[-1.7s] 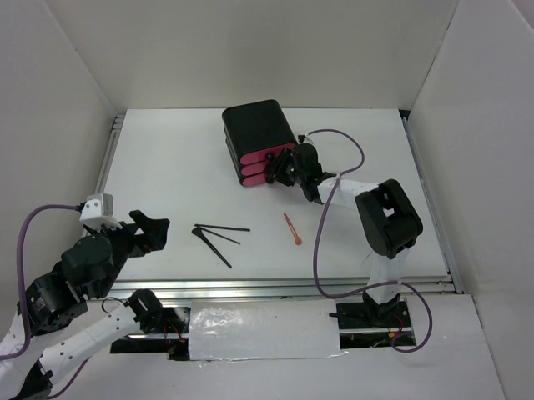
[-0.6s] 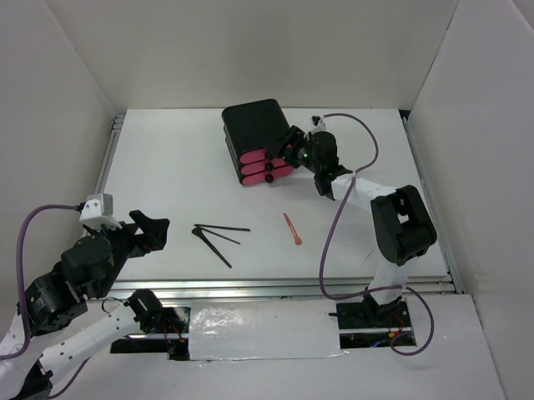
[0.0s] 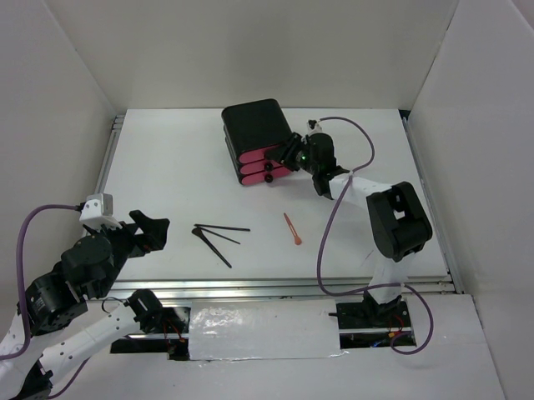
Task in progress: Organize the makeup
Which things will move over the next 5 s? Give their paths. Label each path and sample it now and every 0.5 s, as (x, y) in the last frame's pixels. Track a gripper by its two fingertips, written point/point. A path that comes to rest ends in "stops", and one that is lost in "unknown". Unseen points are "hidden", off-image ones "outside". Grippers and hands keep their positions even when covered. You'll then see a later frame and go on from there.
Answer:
pink drawer with black knob: (267, 153) (268, 157) (270, 160) (270, 162) (270, 162) (270, 162) (270, 162) (270, 162) (270, 162) (271, 164) (274, 172)
orange makeup brush: (293, 228) (293, 228) (293, 228) (293, 228) (293, 228) (293, 228) (284, 210) (270, 184) (264, 170) hidden hidden
robot's right gripper: (267, 153)/(271, 156) (274, 167)/(279, 170) (272, 170)/(286, 177) (279, 175)/(298, 183) (275, 196)/(299, 200) (294, 233)/(311, 233) (295, 232)/(295, 232) (265, 222)/(265, 222) (256, 158)/(256, 158) (264, 155)/(277, 172) (237, 165)/(263, 171)

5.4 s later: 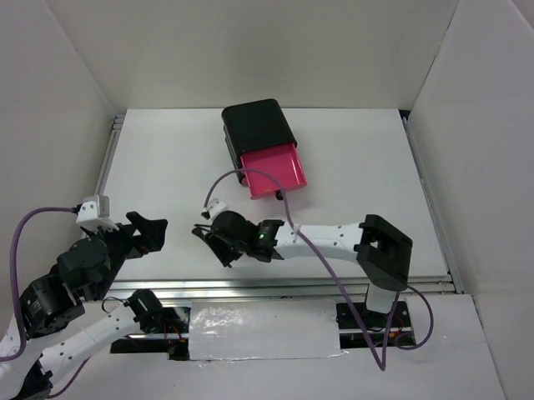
large black makeup brush: (211, 247) (211, 247) (208, 251) (200, 233) (265, 159) (271, 168) (275, 174) stops
robot's right gripper: (219, 254)/(232, 242) (204, 255)/(215, 244) (210, 256)/(211, 255) (203, 235)/(205, 234) (264, 157)/(265, 158) (273, 173)/(275, 174) (254, 159)/(273, 168) (213, 236)/(221, 226) (222, 226)/(227, 217) (233, 231)/(237, 226) (237, 234)/(242, 228)

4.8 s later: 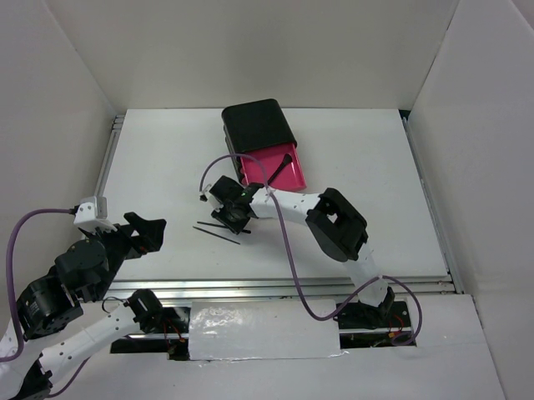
slim black makeup brush: (224, 227) (226, 223) (211, 202) (248, 172) (271, 169) (271, 175) hidden (271, 177) stops
robot's left gripper: (134, 225)/(163, 220) (134, 224)/(163, 220) (135, 224)/(164, 220) (135, 224)/(164, 220) (133, 226)/(162, 220) (133, 226)/(162, 221) (133, 226)/(162, 221) (120, 232)/(151, 217) (114, 234)/(145, 216) stops
robot's right gripper: (234, 232)/(238, 227) (240, 231)/(240, 231) (224, 212)/(224, 212) (257, 179)/(257, 179) (266, 173)/(266, 173) (259, 176)/(266, 183) (223, 180)/(242, 182) (216, 249)/(229, 233) (201, 238)/(210, 223) (205, 234)/(209, 228) (206, 233)/(206, 233)

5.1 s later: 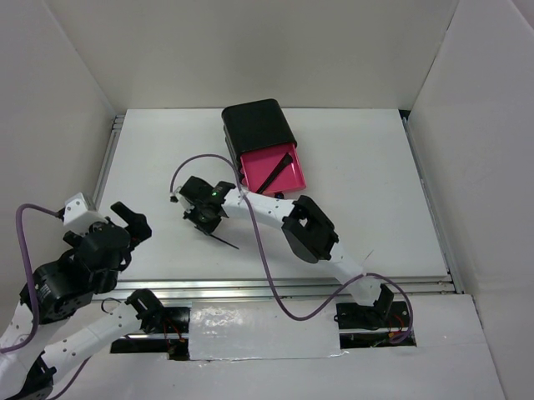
pink drawer with black knob: (273, 173) (273, 173) (273, 173) (273, 173) (273, 173) (273, 173) (272, 173) (271, 172) (267, 165) (262, 157) (260, 153)
thin black liner brush: (216, 238) (209, 222) (272, 161) (274, 165) (272, 170) (272, 173) (271, 173) (270, 173) (268, 167) hidden hidden
robot's left gripper: (112, 233)/(142, 215) (112, 232)/(142, 215) (113, 232)/(143, 216) (114, 232)/(144, 216) (115, 231)/(145, 216) (115, 231)/(144, 216) (123, 228)/(153, 216) (126, 226)/(156, 215) stops
robot's right gripper: (206, 234)/(206, 234) (200, 214)/(200, 214) (286, 144)/(286, 144) (283, 153)/(283, 153) (272, 153)/(287, 166) (292, 210)/(303, 220) (271, 194)/(281, 200) (273, 197)/(279, 199) (270, 186)/(275, 188) (261, 166)/(267, 167) (257, 156)/(266, 158)

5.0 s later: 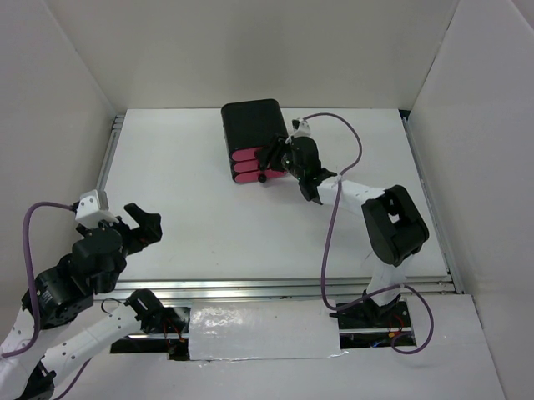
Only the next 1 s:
robot's left gripper: (127, 225)/(157, 214) (135, 221)/(168, 211) (109, 223)/(140, 205)
robot's right gripper: (256, 153)/(267, 155) (274, 169)/(295, 173) (338, 200)/(365, 205)

